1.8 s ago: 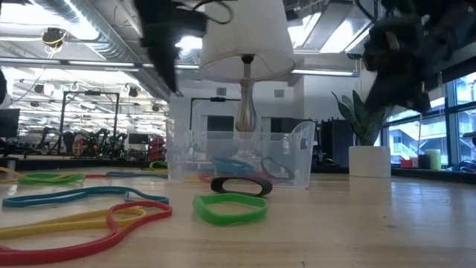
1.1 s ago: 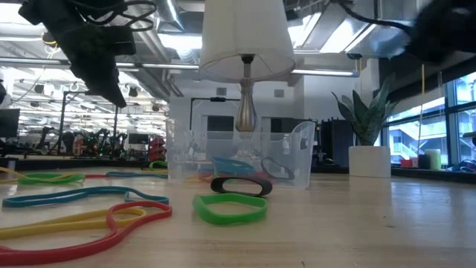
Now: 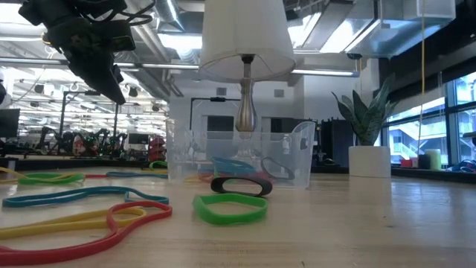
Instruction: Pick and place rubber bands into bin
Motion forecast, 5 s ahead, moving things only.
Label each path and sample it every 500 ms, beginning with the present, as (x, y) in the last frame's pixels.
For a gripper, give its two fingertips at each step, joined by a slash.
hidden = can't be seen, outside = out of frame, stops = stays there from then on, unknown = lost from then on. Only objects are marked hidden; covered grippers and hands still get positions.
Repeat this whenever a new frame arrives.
black rubber band: hidden hidden hidden (300, 60) (279, 78) (244, 109) (239, 138) (239, 159) stops
robot's left gripper: (123, 103)/(123, 103) (123, 103)/(123, 103) (125, 99)/(124, 99) (133, 94)/(132, 93) (133, 94)/(132, 94) (136, 94)/(136, 94) (136, 94)/(136, 94) (136, 94)/(136, 94) (139, 92)/(138, 92) (154, 107)/(154, 106) (157, 148)/(164, 146)
robot's right gripper: outside outside outside (373, 59)/(373, 59) (257, 70)/(257, 70) (235, 110)/(235, 111) (239, 146)/(239, 146) (238, 154)/(244, 157) (246, 100)/(252, 105) (330, 89)/(331, 90) (361, 103)/(361, 104)

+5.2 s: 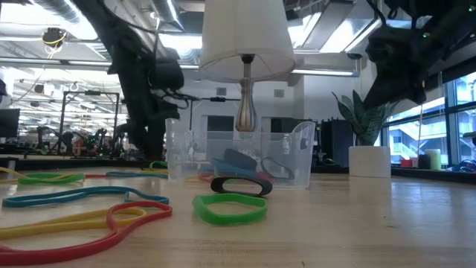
green rubber band: (163, 166) (162, 165) (165, 149) (161, 141) (143, 159) (136, 166) (136, 166) (136, 166) (136, 166) (136, 166) (138, 157)
robot's left gripper: (152, 160)/(159, 160) (157, 165)/(159, 165) (166, 139)/(166, 139) (155, 136)/(155, 136) (134, 147)/(135, 147) (136, 147)/(139, 146) (138, 147)/(142, 146) (126, 153)/(131, 153) (121, 156)/(126, 156) (124, 161)/(129, 162) (119, 171)/(121, 172)
robot's right gripper: (362, 109)/(362, 109) (362, 109)/(362, 109) (362, 109)/(362, 109) (350, 97)/(351, 98) (344, 110)/(345, 111) (344, 123)/(345, 124) stops

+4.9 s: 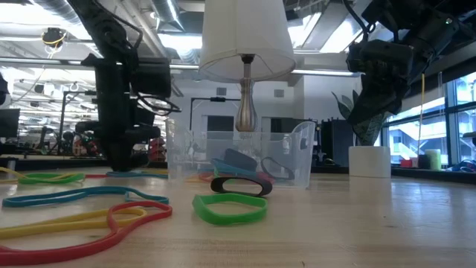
green rubber band: (134, 162) (166, 129) (194, 105) (223, 85) (242, 123) (240, 153) (238, 165) stops
robot's left gripper: (117, 172)/(121, 173) (155, 135)/(155, 135) (179, 101)/(179, 101) (213, 83)/(213, 83) (228, 125)/(229, 125) (223, 135)/(225, 133) (221, 82)/(224, 78) (173, 88)/(173, 88) (80, 100)/(80, 100) outside outside
robot's right gripper: (347, 124)/(347, 125) (347, 124)/(347, 125) (347, 124)/(347, 125) (346, 124)/(347, 124) (343, 121)/(344, 121) (343, 121)/(344, 121) (342, 120)/(343, 121) (342, 102)/(342, 102) (361, 109)/(361, 109) (383, 113)/(383, 113) (409, 89)/(409, 89)

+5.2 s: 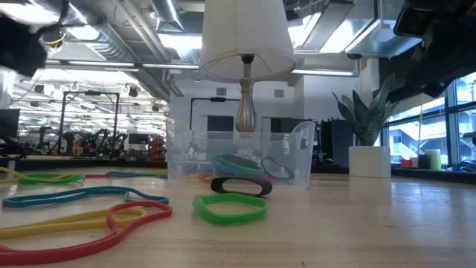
blue rubber band: hidden hidden (160, 31) (249, 101) (256, 148) (263, 167) stops
robot's left gripper: outside outside (162, 39)/(162, 39) (247, 111)/(247, 111) (247, 134)/(248, 133) (241, 53)/(241, 52) (186, 40)/(186, 40) (128, 61)/(128, 61) (122, 51)/(121, 51) stops
robot's right gripper: (410, 82)/(410, 83) (411, 79)/(410, 80) (408, 76)/(408, 76) (407, 75)/(406, 75) (399, 76)/(399, 77) (399, 76)/(399, 77) (442, 80)/(442, 80) outside outside outside outside

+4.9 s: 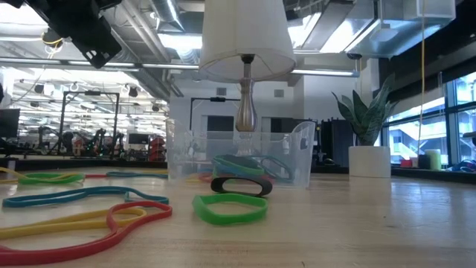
red rubber band: hidden hidden hidden (222, 128) (234, 159) (237, 149) (224, 163) (220, 167) stops
red rubber band: (92, 176) (92, 176) (92, 176) (92, 176) (92, 176) (92, 176) (92, 176) (92, 176) (92, 176) (92, 176) (93, 159)
robot's left gripper: (119, 50)/(119, 50) (119, 50)/(119, 50) (120, 49)/(120, 49) (120, 49)/(120, 49) (127, 53)/(127, 53) (131, 56)/(131, 55) (134, 58)/(134, 57) (142, 84)/(142, 84) (103, 154)/(106, 153) (95, 183)/(95, 187) (94, 151)/(94, 151)
robot's right gripper: outside outside (357, 23)/(357, 23) (221, 71)/(221, 71) (247, 151)/(248, 151) (245, 137)/(244, 142) (261, 118)/(258, 122) (321, 89)/(319, 95) (359, 106)/(358, 115) (349, 94)/(348, 103) (347, 91)/(346, 101)

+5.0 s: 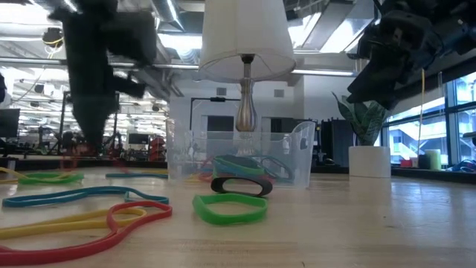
red rubber band: (93, 159) (152, 89) (248, 91) (242, 160) (247, 163) stops
yellow rubber band: (31, 176) (31, 176) (31, 176) (31, 176) (31, 176) (31, 176) (31, 176) (31, 176) (37, 172) (73, 129) (113, 73)
robot's left gripper: (94, 151)/(94, 151) (155, 82)/(155, 83) (253, 83)/(253, 83) (225, 164)/(224, 164) (236, 141)/(235, 141) (213, 83)/(215, 80) (99, 123)/(110, 124) (31, 158)/(49, 162) (31, 182)/(34, 182) (81, 108)/(81, 108) (162, 24)/(162, 24)
robot's right gripper: (347, 91)/(346, 101) (346, 93)/(345, 102) (345, 94)/(344, 103) (345, 93)/(345, 103) (345, 93)/(345, 104) (345, 93)/(345, 104) (344, 95)/(344, 105) (342, 104)/(343, 113) (339, 102)/(340, 111) stops

